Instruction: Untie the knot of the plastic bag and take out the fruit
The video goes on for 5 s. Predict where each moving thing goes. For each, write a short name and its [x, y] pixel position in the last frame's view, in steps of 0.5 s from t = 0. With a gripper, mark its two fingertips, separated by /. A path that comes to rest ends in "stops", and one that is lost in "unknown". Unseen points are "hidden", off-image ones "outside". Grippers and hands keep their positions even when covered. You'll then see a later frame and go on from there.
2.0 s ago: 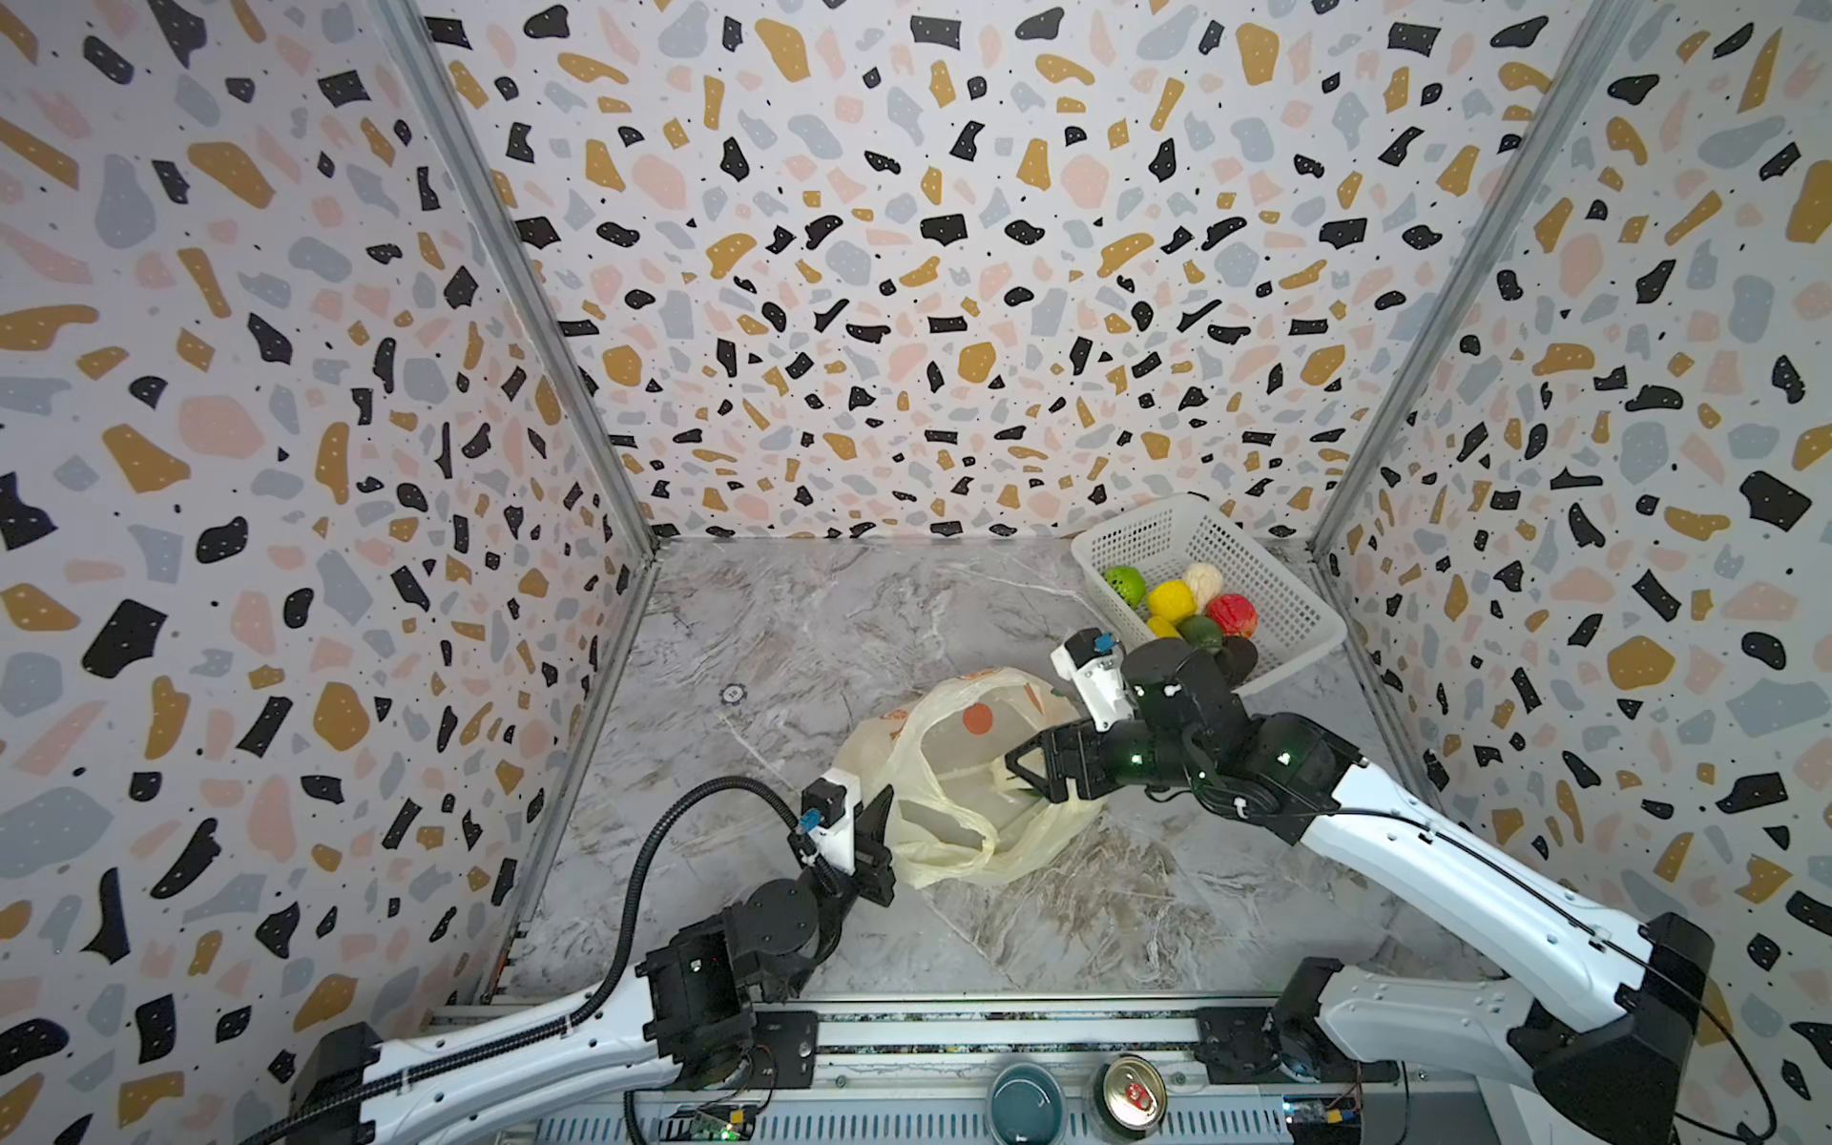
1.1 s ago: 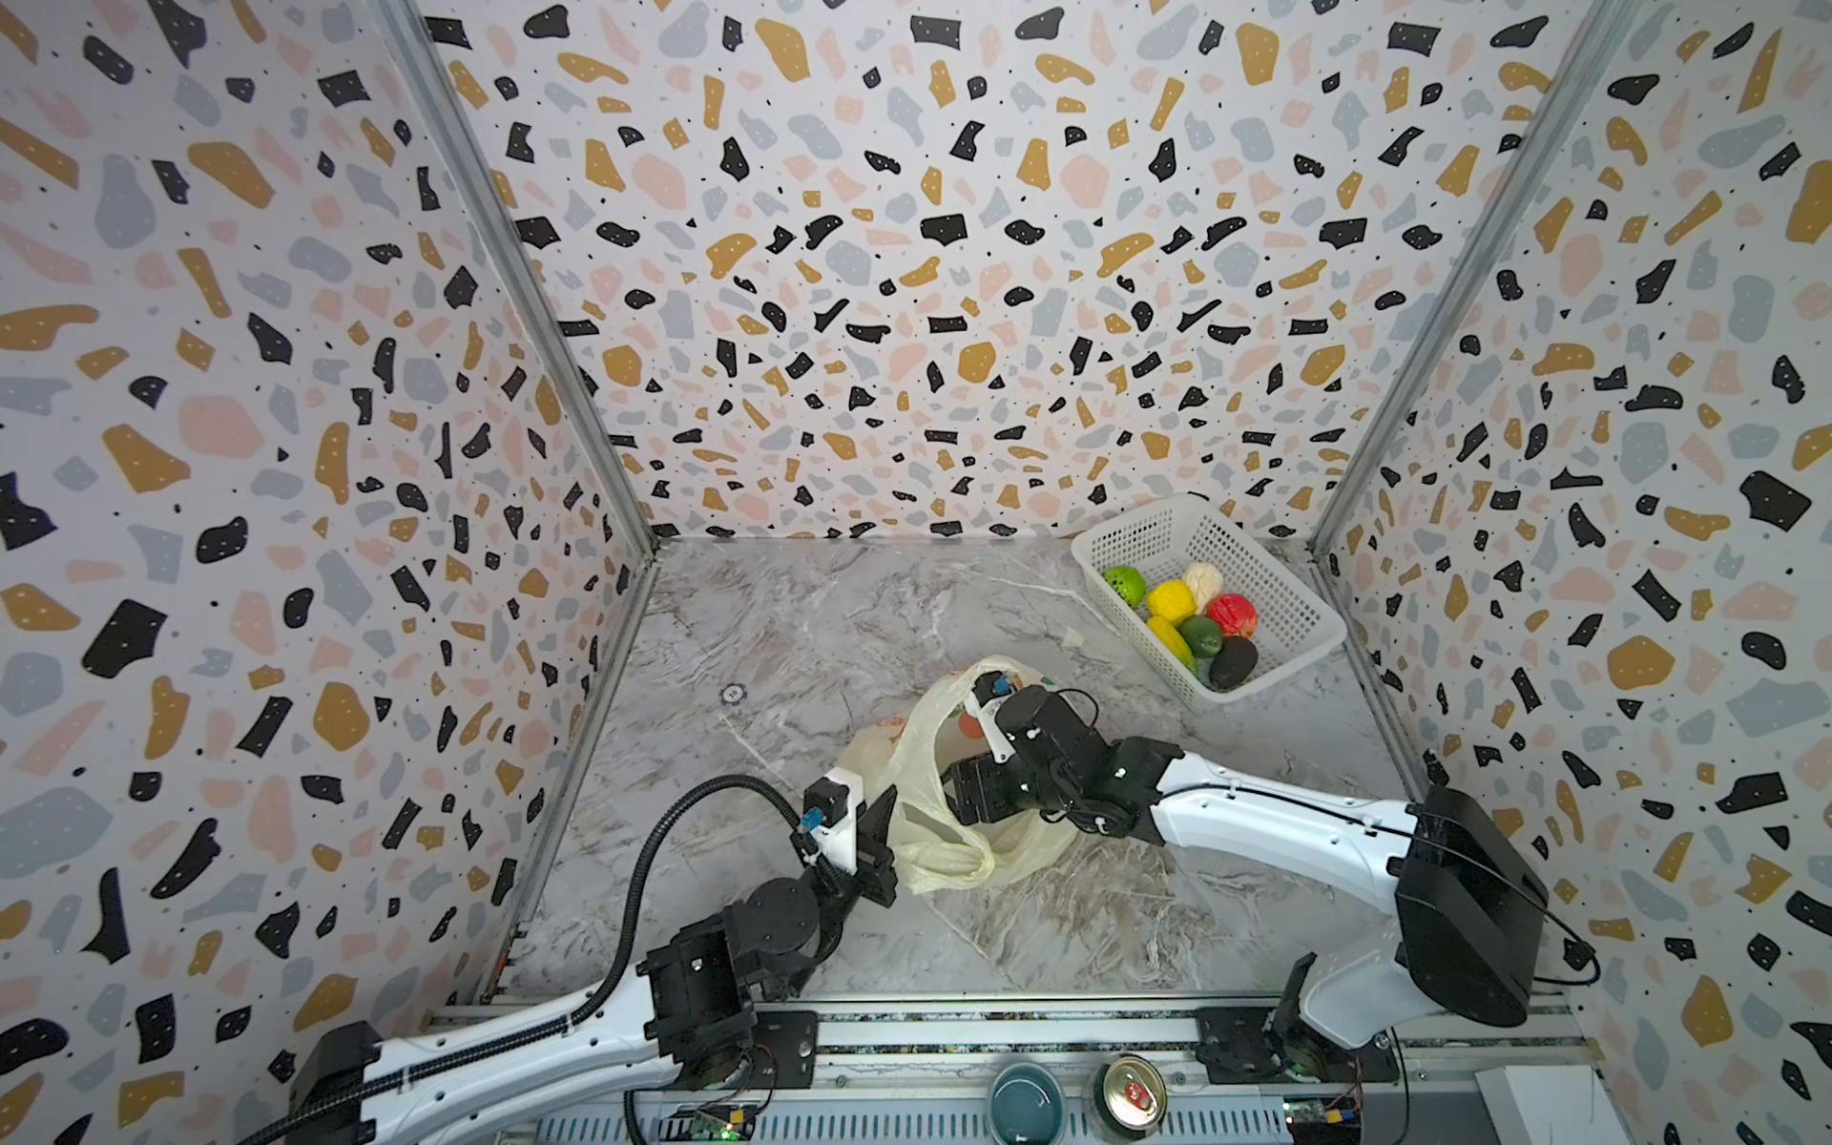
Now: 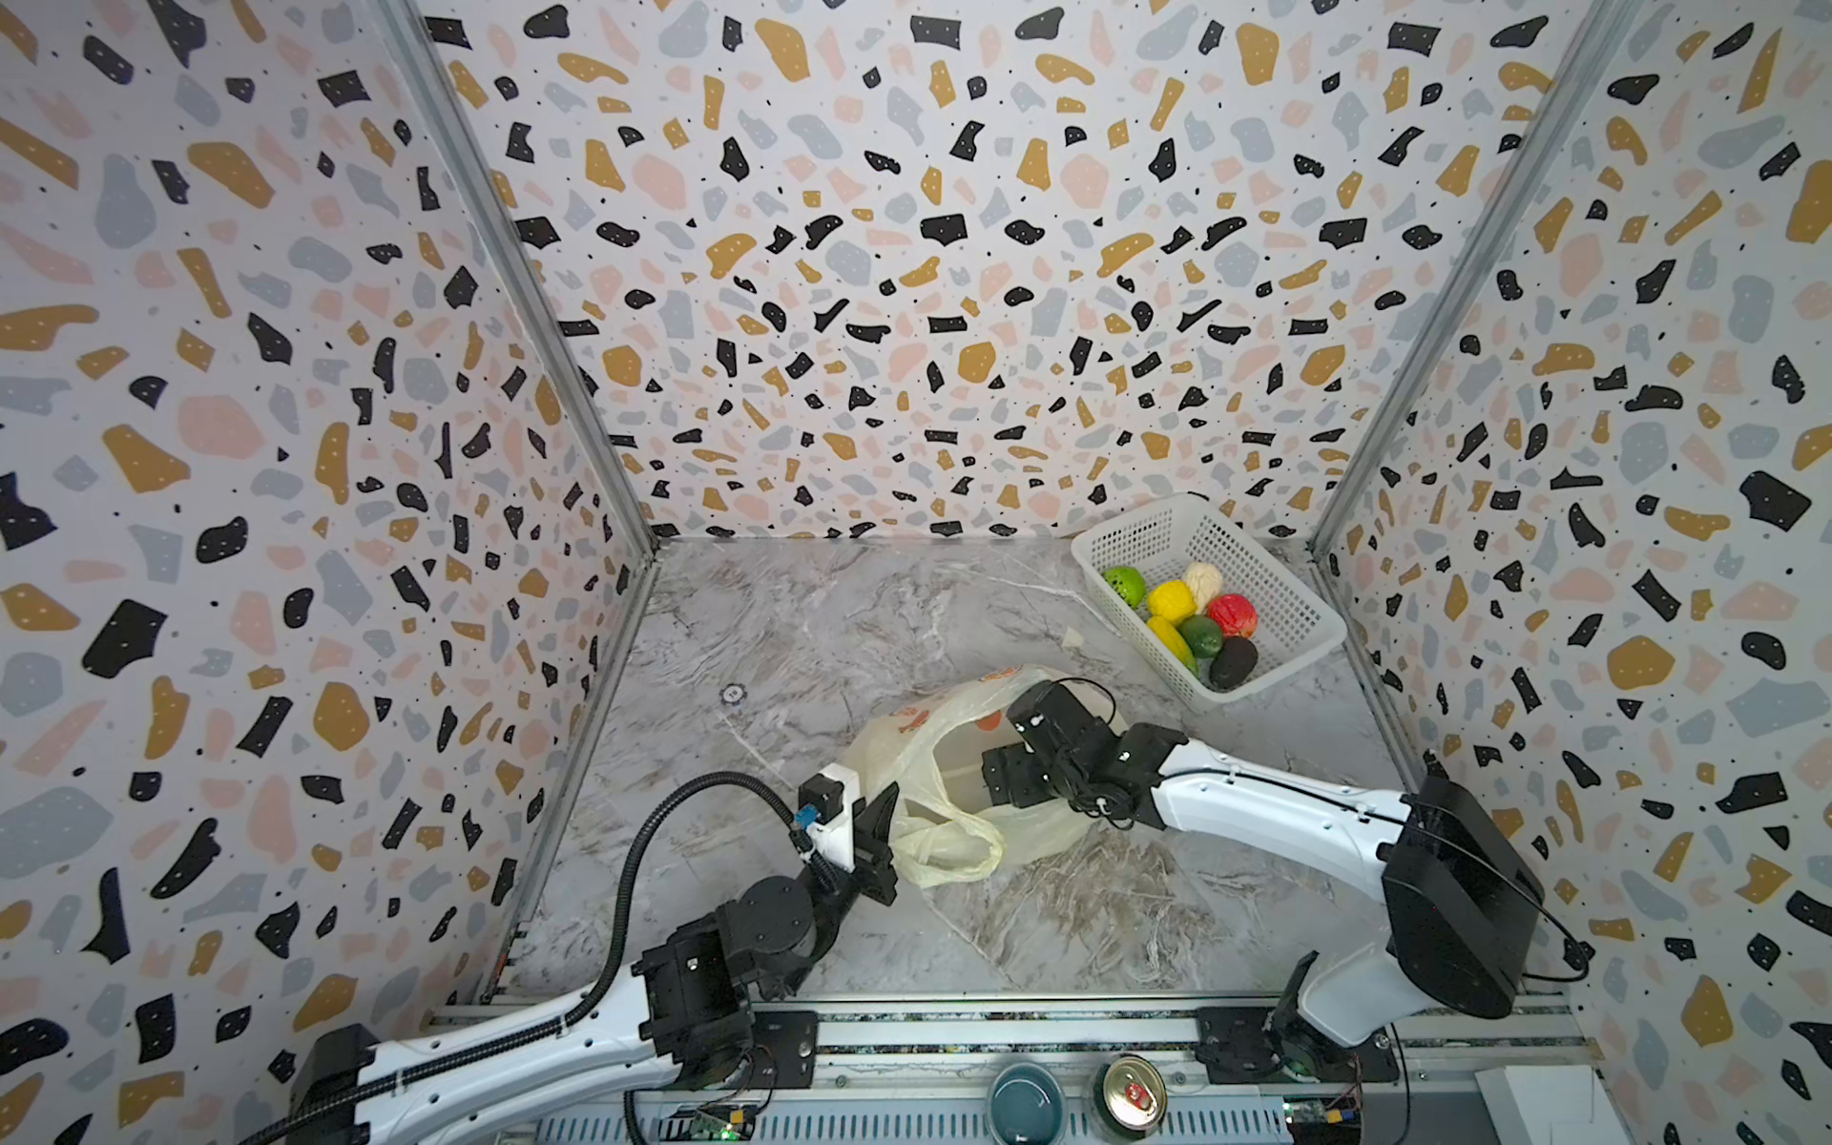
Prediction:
pale yellow plastic bag: [979, 776] [999, 784] [1011, 794] [1013, 796] [1013, 787] [1011, 787] [1005, 784] [1000, 784] stops
left gripper: [879, 787]/[896, 784] [913, 799]/[930, 799] [944, 813]/[961, 815] [957, 820]/[974, 823] [953, 819]/[970, 822] [953, 819]/[970, 822] [939, 810]/[956, 813] [927, 806]/[944, 807] [915, 801]/[932, 802] [904, 797]/[921, 797] [899, 796]/[917, 796]
right gripper: [982, 759]/[993, 804] [1016, 761]/[1025, 810] [1028, 764]/[1034, 812] [1017, 771]/[1025, 818] [1005, 764]/[1016, 799] [1002, 761]/[1013, 799] [990, 767]/[1005, 804] [994, 773]/[1000, 813] [997, 778]/[996, 822] [1005, 793]/[1005, 839] [1008, 787]/[1011, 835]

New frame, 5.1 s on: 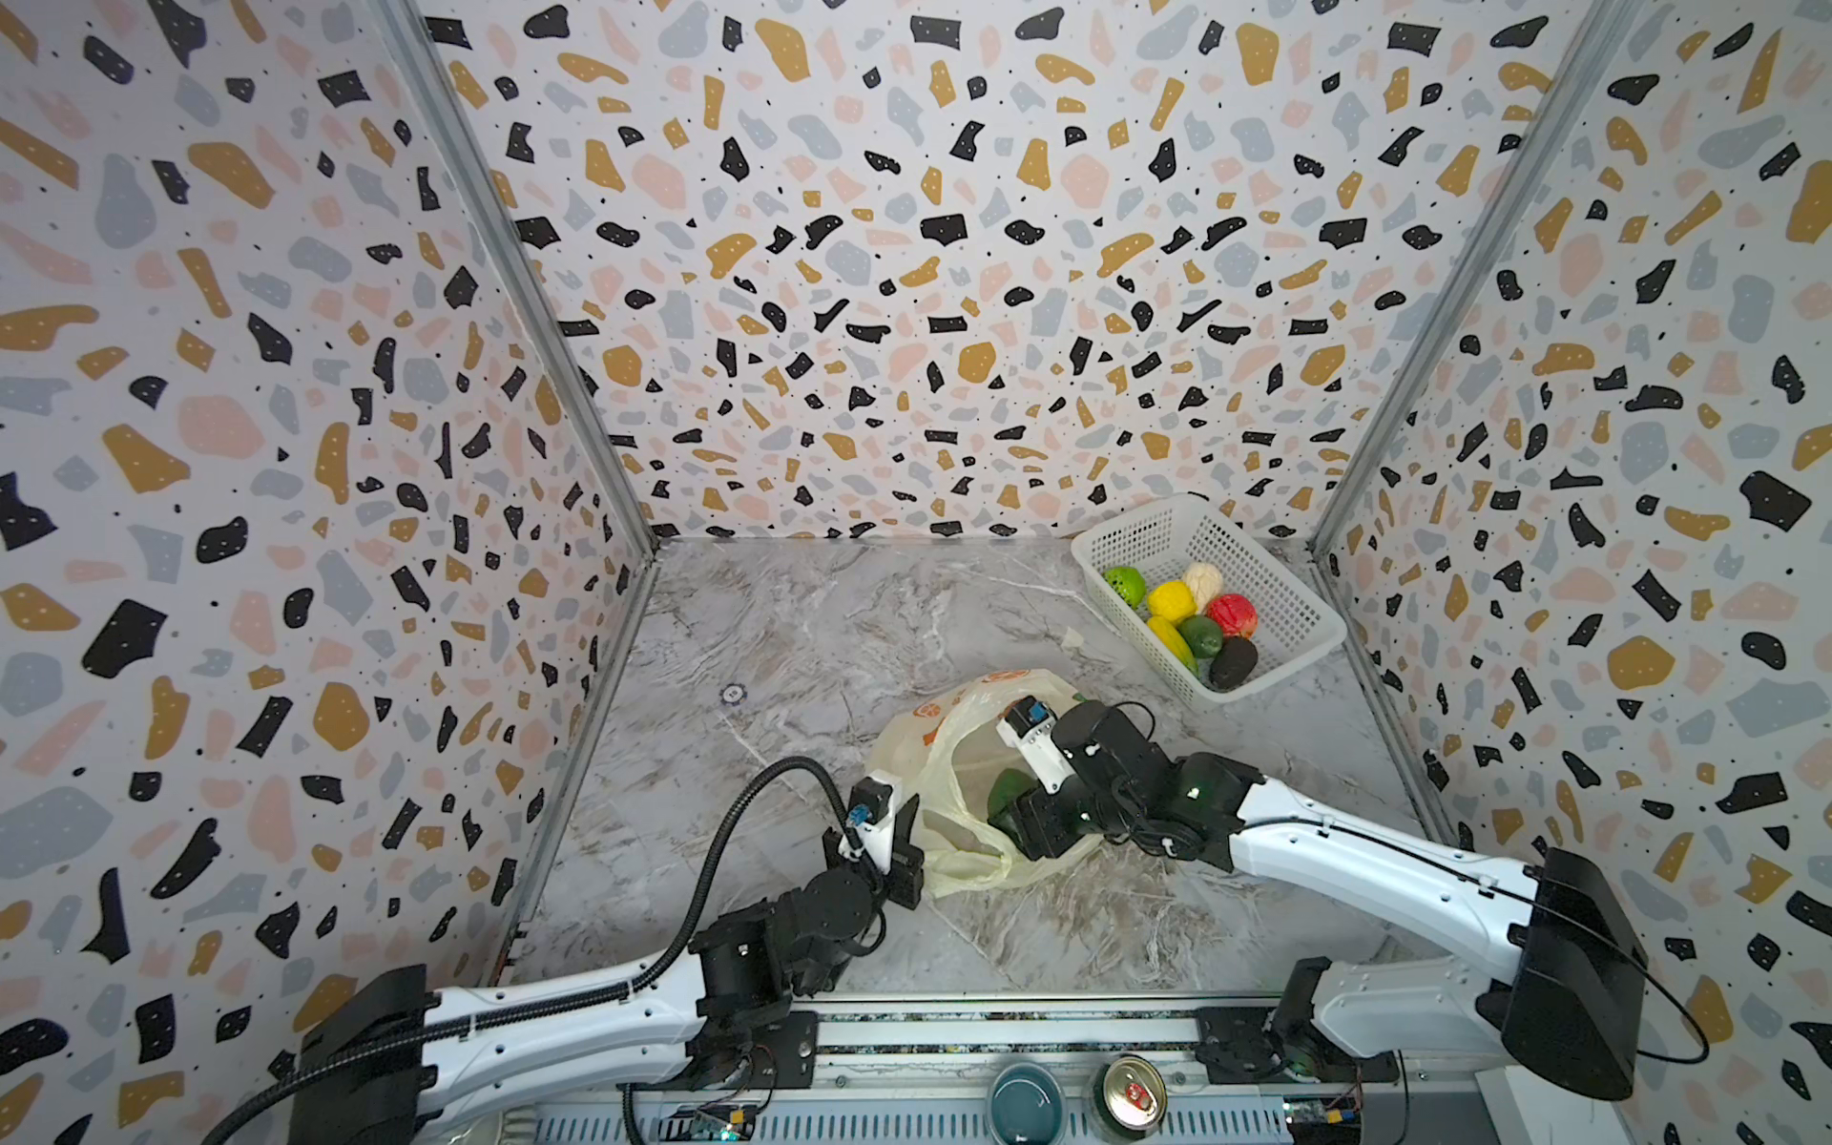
pale yellow plastic bag: [990, 779] [996, 776] [996, 773] [985, 764] [984, 761] [977, 732] [960, 654] [964, 636] stops
dark green round fruit: [1013, 801] [1068, 718] [1182, 607] [1179, 547] stops
left gripper: [899, 796]/[916, 796] [893, 793]/[910, 793] [884, 787]/[902, 787] [879, 781]/[896, 781] [876, 777]/[893, 777] [867, 745]/[882, 745] [877, 685]/[901, 685] [865, 666]/[937, 663] [800, 691]/[879, 690] [710, 711]/[798, 706] [692, 716]/[775, 705]
right gripper: [1008, 784]/[1011, 833] [1056, 707]/[1053, 750] [1165, 590]/[1168, 627] [1162, 532]/[1162, 564] [1153, 535]/[1154, 572] [1159, 599]/[1164, 638] [1147, 673]/[1159, 716] [1143, 674]/[1157, 718] [1163, 673]/[1173, 718] [1187, 695]/[1187, 741] [1182, 715]/[1182, 762]

